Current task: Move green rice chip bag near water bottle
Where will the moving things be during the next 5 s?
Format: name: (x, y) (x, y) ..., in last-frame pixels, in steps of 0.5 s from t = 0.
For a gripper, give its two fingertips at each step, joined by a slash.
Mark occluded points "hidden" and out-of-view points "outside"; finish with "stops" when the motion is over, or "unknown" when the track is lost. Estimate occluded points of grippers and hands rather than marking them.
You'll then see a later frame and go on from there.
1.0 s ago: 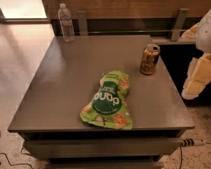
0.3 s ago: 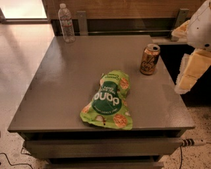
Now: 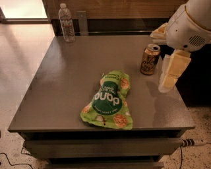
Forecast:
green rice chip bag: (109, 100) (109, 100) (109, 100) (109, 102) (108, 106) (108, 108) (107, 111) (110, 105) (119, 85) (119, 75) (119, 64)
robot gripper: (164, 90)/(151, 35) (142, 96)/(128, 45) (122, 101)/(113, 55) (116, 105)/(110, 62) (116, 112)/(110, 72) (116, 112)/(111, 76) (116, 113)/(112, 82) (119, 105)/(115, 79) (126, 80)/(125, 69) (126, 68)/(124, 57) (126, 56)/(123, 46)

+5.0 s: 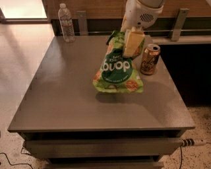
green rice chip bag: (119, 64) (116, 53) (112, 41) (111, 40) (110, 38) (107, 36) (100, 31) (90, 32) (88, 34) (87, 34) (86, 33)
robot gripper: (126, 56)/(123, 46) (123, 46)/(119, 35) (121, 35)/(118, 25) (119, 33)/(116, 24) (117, 31)/(114, 22) (114, 29)/(111, 20) (107, 25)/(105, 16) (98, 26)/(96, 17) (95, 30)/(94, 21) (94, 30)/(93, 21) (93, 29)/(91, 19)

